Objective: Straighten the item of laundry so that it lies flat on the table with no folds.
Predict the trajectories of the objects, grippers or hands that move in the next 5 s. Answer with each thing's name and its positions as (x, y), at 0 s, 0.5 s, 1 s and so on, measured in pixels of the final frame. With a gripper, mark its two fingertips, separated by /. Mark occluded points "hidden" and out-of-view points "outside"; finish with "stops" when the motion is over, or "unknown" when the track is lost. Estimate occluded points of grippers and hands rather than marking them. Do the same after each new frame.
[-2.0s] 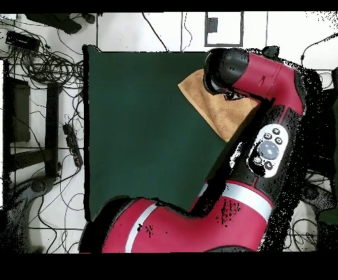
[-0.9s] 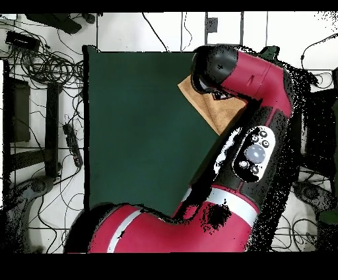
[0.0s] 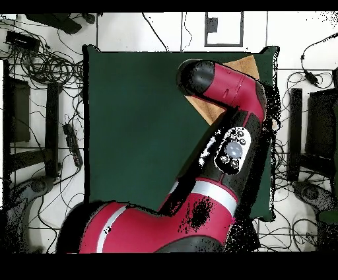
gripper: (211, 77)/(214, 88) (209, 88)/(212, 98) (209, 93)/(211, 103) (206, 100)/(208, 110) (204, 113)/(207, 122) (204, 116)/(206, 126) (198, 110)/(201, 119) (197, 113)/(200, 122) (201, 114)/(205, 123) (205, 114)/(208, 123) (212, 111)/(216, 121)

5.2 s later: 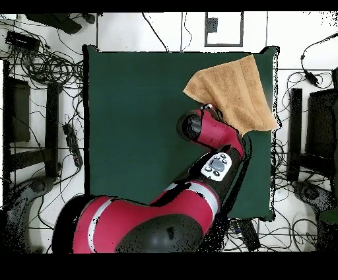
gripper: (218, 109)/(221, 118) (224, 108)/(225, 113) (218, 111)/(218, 111) (210, 112)/(210, 112) (197, 124)/(197, 124) (196, 121)/(196, 121) (206, 110)/(206, 110) (209, 111)/(211, 120) (212, 111)/(214, 120) (218, 104)/(220, 113) (226, 108)/(226, 108)

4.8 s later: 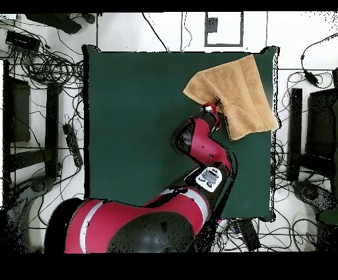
tan towel: (235, 96) (236, 95) (235, 95) (220, 103) (198, 109) (194, 110) stops
gripper: (222, 102)/(225, 112) (228, 108)/(228, 108) (222, 108)/(222, 108) (194, 119)/(194, 119) (166, 121)/(166, 121) (165, 117)/(166, 125) (165, 119)/(166, 130) (163, 126)/(163, 137) (209, 106)/(209, 119) (250, 81)/(250, 95) (259, 73)/(260, 87)

